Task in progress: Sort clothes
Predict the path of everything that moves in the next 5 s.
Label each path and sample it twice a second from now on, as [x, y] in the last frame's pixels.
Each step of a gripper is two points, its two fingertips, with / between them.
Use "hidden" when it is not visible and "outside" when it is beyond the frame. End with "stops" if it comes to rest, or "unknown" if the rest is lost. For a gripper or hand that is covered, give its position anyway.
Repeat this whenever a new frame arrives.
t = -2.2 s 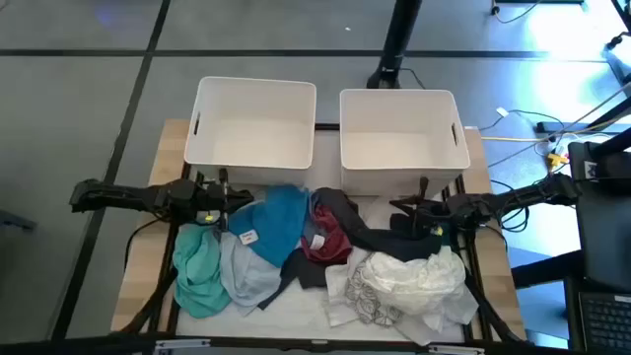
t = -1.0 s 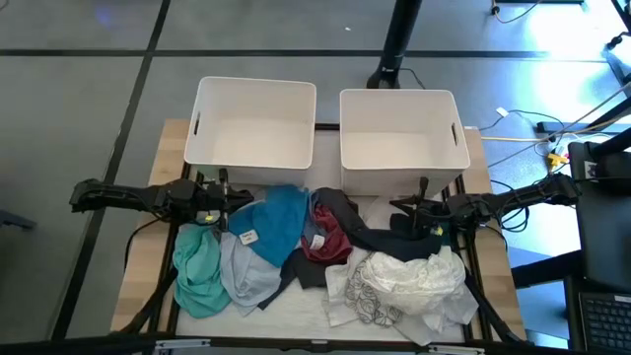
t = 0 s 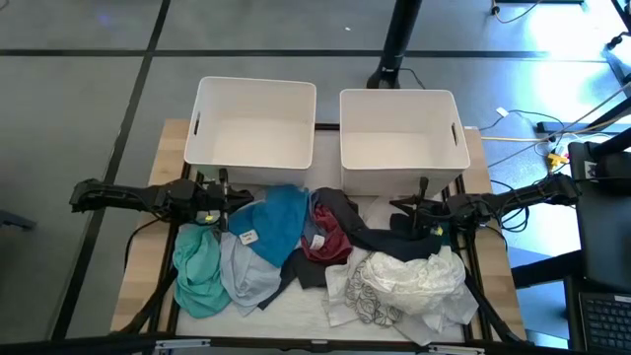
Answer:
robot's left gripper: [254, 199]/[254, 199] [254, 199]/[254, 199] [254, 199]/[254, 199] [254, 199]/[254, 199] [253, 194]/[253, 194] [249, 192]/[249, 192] [268, 201]/[268, 202] [322, 230]/[322, 230] [357, 264]/[357, 264] [372, 274]/[372, 275] [373, 265]/[370, 281]
robot's right gripper: [389, 202]/[389, 202] [389, 202]/[389, 202] [389, 202]/[389, 202] [389, 202]/[389, 202] [389, 202]/[389, 201] [388, 207]/[388, 207] [397, 214]/[397, 214] [408, 209]/[408, 208] [405, 209]/[405, 209] [396, 211]/[396, 211] [398, 209]/[398, 208]

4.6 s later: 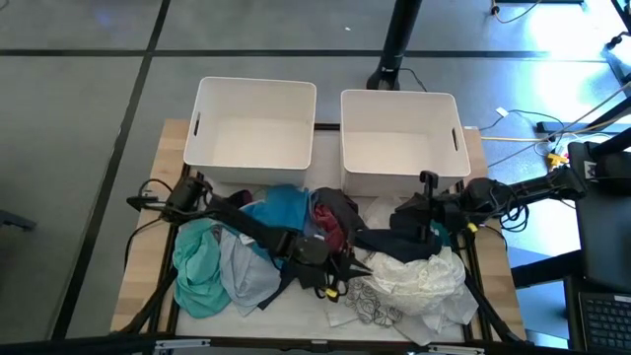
white lace garment: [414, 279] [415, 279] [415, 279] [416, 279] [419, 278] [418, 275] [406, 265] [389, 249] [353, 214] [318, 178] [285, 143]
white shirt: [400, 294] [400, 294] [400, 294] [400, 294] [400, 294] [402, 293] [401, 290] [399, 287] [397, 285] [394, 283] [392, 282]
dark navy garment: [398, 240] [399, 239] [400, 239] [400, 239] [401, 238] [401, 237] [397, 231] [394, 226] [391, 222] [388, 217] [385, 214]
robot's left gripper: [372, 270]/[372, 273] [376, 265]/[372, 283] [382, 268]/[378, 286] [383, 260]/[380, 276] [385, 258]/[385, 263] [386, 258]/[386, 259] [373, 247]/[373, 247] [354, 214]/[354, 215] [330, 172]/[330, 173] [303, 130]/[304, 131] [259, 73]/[260, 74]

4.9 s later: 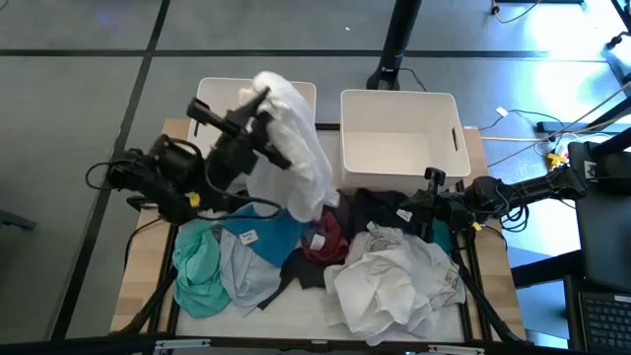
white lace garment: [289, 150] [269, 115] [248, 81] [253, 93] [264, 126] [266, 135] [266, 136] [265, 140] stops
robot's left gripper: [266, 84]/[267, 85] [212, 17]/[214, 18] outside [233, 21]/[234, 22] [255, 98]/[256, 99] [261, 117]/[262, 117] [260, 120]/[266, 124] [257, 108]/[266, 116] [292, 135]/[298, 147] [328, 183]/[330, 197] [354, 229]/[355, 243]
robot's right gripper: [399, 207]/[399, 207] [394, 200]/[394, 200] [392, 195]/[392, 195] stops

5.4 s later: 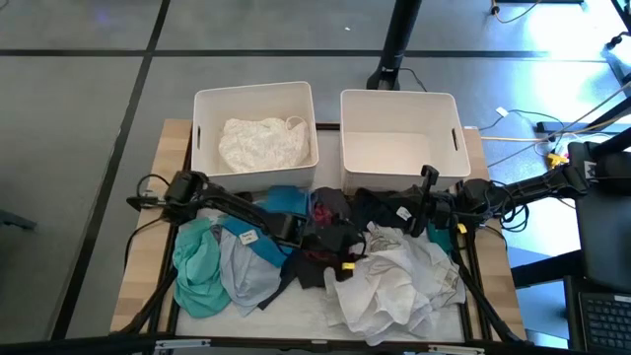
white shirt: [392, 282] [392, 282] [392, 282] [393, 281] [396, 278] [396, 275] [396, 273] [396, 270] [394, 267] [382, 258] [363, 238]
robot's left gripper: [366, 242]/[368, 255] [375, 253]/[376, 266] [371, 258]/[371, 268] [372, 259]/[372, 259] [379, 251]/[379, 251] [377, 243]/[377, 244] [373, 237]/[373, 237] [370, 232]/[370, 232] [366, 228]/[366, 228] [350, 208]/[350, 209] [335, 183]/[335, 184]

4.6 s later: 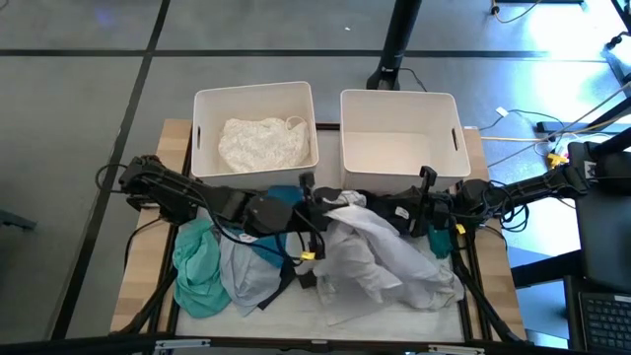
white shirt: [380, 256] [359, 233] [337, 210] [313, 182] [288, 153] [263, 124] [262, 123] [265, 131] [268, 141] stops
robot's left gripper: [347, 205]/[347, 206] [330, 175]/[330, 175] [295, 117]/[295, 118] [252, 62]/[253, 62] [207, 14]/[208, 14] outside outside [237, 35]/[238, 36] [252, 93]/[253, 93] [252, 107]/[256, 110] [250, 91]/[260, 100]

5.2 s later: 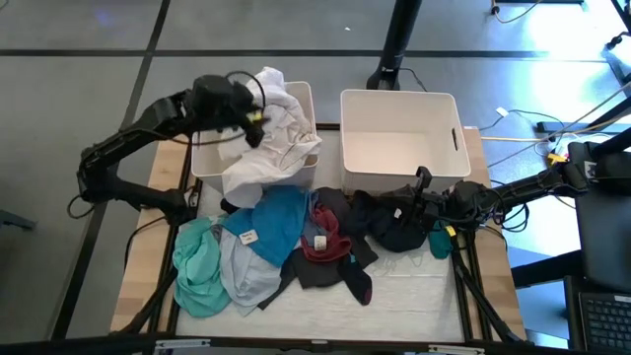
white shirt: [268, 141] [261, 136] [261, 136] [260, 135] [260, 132] [260, 129] [259, 130] [257, 134] stops
robot's left gripper: [264, 112]/[271, 121] [275, 169]/[277, 181] [268, 169]/[271, 181] [264, 148]/[265, 149] [250, 81]/[251, 81] [249, 87]/[249, 87] [259, 128]/[259, 128] [255, 139]/[257, 141] [255, 120]/[262, 127] [260, 133]/[265, 142] [256, 149]/[261, 157]

